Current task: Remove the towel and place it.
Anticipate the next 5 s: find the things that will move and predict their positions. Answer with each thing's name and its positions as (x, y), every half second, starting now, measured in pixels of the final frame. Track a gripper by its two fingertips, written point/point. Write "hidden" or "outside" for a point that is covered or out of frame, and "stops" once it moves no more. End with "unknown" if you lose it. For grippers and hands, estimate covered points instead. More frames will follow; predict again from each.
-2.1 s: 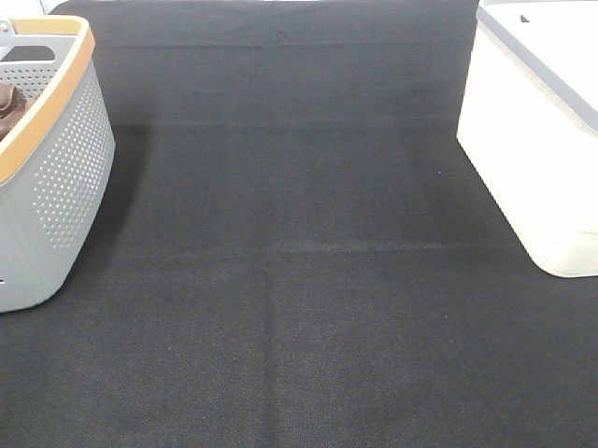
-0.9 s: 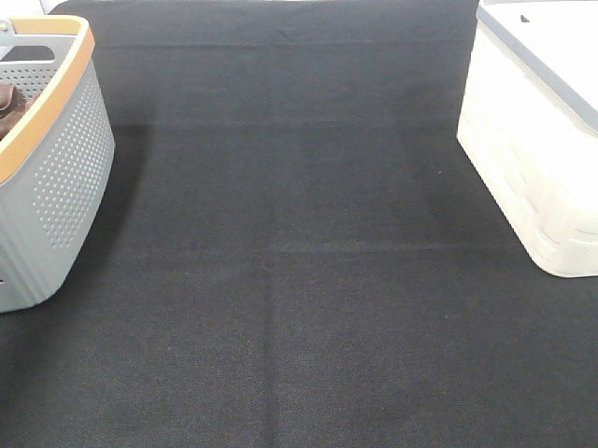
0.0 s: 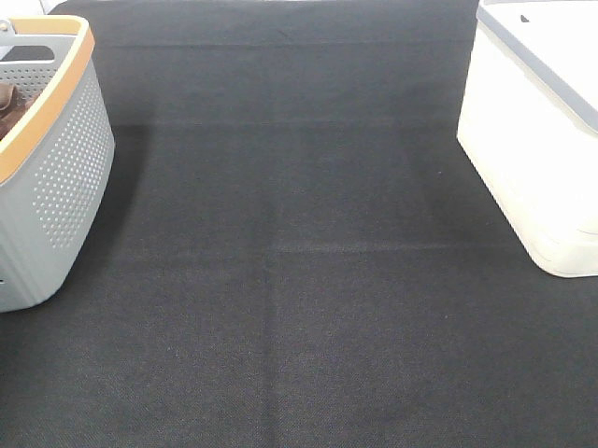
brown towel: hidden hidden hidden hidden (16, 82) (80, 41) (234, 50) (311, 64) (339, 72) (365, 79) (373, 81)
right gripper: outside outside outside outside outside outside outside (381, 161)/(411, 117) (344, 132)/(379, 95) (304, 101)/(344, 72) (301, 87)/(339, 59)

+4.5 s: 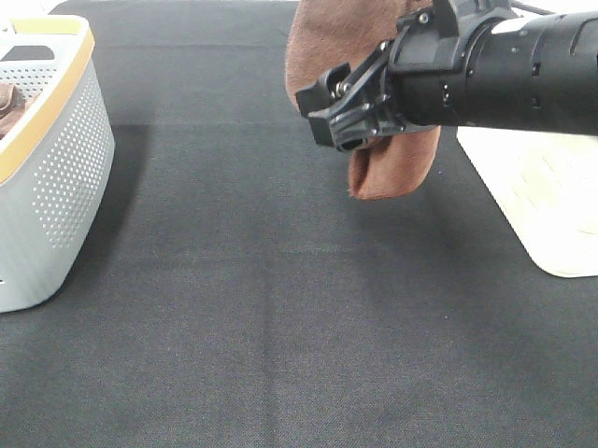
brown towel: (366, 79) (373, 81) (380, 82) (375, 78) (351, 74) (336, 78) (267, 77) (264, 82) (260, 88) (265, 92) (253, 96)
right gripper: (301, 99)/(342, 71) (301, 87)/(338, 58) (301, 74)/(335, 45) (307, 65)/(332, 39) (311, 66)/(328, 50) (316, 68)/(323, 62) (313, 69)/(319, 63) (317, 76)/(323, 70) (321, 82)/(327, 76) stops

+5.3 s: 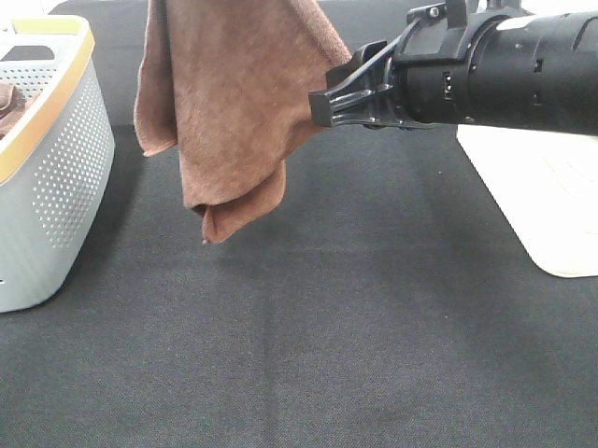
brown towel: (234, 98) (239, 99) (239, 111) (237, 125) (285, 95) (293, 64) (308, 77) (314, 139) (313, 184) (309, 237) (318, 259)
left gripper: outside outside outside outside outside outside (199, 21)/(206, 22) (195, 110)/(202, 112) (177, 202)/(185, 204) (142, 246)/(186, 266) (134, 226)/(192, 258)
right gripper: (328, 79)/(334, 74) (326, 80)/(332, 74) (329, 84)/(335, 78) (333, 84)/(339, 80) (403, 35)/(409, 34) outside (407, 45)/(415, 45) (419, 126)/(426, 127) (419, 201)/(427, 202) (452, 274)/(460, 275) (430, 277)/(502, 266)

